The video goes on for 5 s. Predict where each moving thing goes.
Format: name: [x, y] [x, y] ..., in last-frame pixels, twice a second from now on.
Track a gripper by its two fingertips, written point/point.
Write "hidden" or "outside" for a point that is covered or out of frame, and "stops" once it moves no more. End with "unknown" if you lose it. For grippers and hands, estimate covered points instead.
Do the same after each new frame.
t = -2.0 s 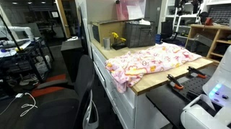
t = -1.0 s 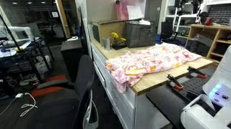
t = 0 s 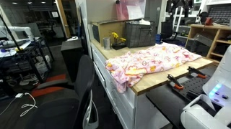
gripper: [185, 18]/[172, 20] [165, 24]/[152, 26] [149, 30]/[136, 33] [138, 40]/[127, 43] [132, 45]/[122, 48] [132, 47]/[121, 50] [125, 58]/[115, 60] [122, 66]/[113, 69] [123, 66]/[116, 71] [119, 69]/[117, 70] [117, 69]/[116, 69]

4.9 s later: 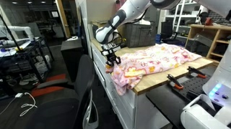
pink patterned blanket: [147, 64] [144, 63] [141, 62] [138, 61] [136, 59] [134, 57] [131, 56] [129, 56] [126, 56] [123, 57] [120, 61]
gripper: [117, 69]/[116, 70] [113, 62]/[112, 62] [110, 53]/[108, 54] [107, 49]/[106, 49] [106, 43]/[104, 43] [104, 37]/[103, 37] [100, 32]/[99, 33] [95, 29]/[94, 29] [87, 31]/[86, 32] [79, 31]/[78, 31] [73, 40]/[71, 41]

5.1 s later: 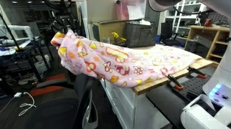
pink patterned blanket: [120, 61] [116, 63] [115, 65] [128, 70] [131, 71] stops
gripper: [73, 41]/[71, 41] [62, 40]/[60, 40] [52, 41]/[50, 41] [56, 37]/[45, 37] [81, 32]/[67, 36] [97, 35]/[85, 40] [91, 36]/[76, 41] [92, 23]/[76, 29] [102, 6]/[88, 14] outside/[102, 7] outside/[106, 5]

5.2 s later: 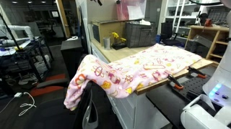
gripper: outside/[101, 5] outside/[93, 3] outside/[91, 3] [107, 2]/[95, 4] [109, 8]/[97, 10] [119, 14]/[107, 17] [122, 24]/[111, 27] [124, 38]/[114, 41] [125, 48]/[116, 51] [124, 48]/[115, 51] [123, 49]/[114, 53]

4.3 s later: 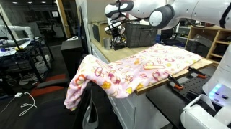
gripper: [125, 47]/[115, 50] [122, 49]/[113, 52] [123, 51]/[114, 54] [121, 54]/[113, 56] [119, 58]/[110, 60] [113, 60]/[104, 61] [110, 64]/[101, 65] [110, 66]/[100, 68] [109, 68]/[104, 69] [109, 62]/[108, 62] [107, 54]/[106, 54]

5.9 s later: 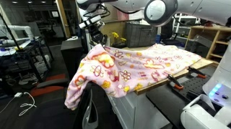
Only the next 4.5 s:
pink patterned blanket: [127, 69] [124, 68] [121, 67] [119, 68] [114, 68] [105, 67] [94, 67] [106, 76] [113, 72] [113, 72]
gripper: [104, 52]/[103, 52] [97, 48]/[96, 49] [90, 48]/[89, 48] [86, 49]/[84, 49] [78, 46]/[77, 47] [62, 33]/[60, 33] [47, 27]/[45, 27] [70, 37]/[61, 36] [107, 42]/[97, 44] [122, 48]/[112, 50]

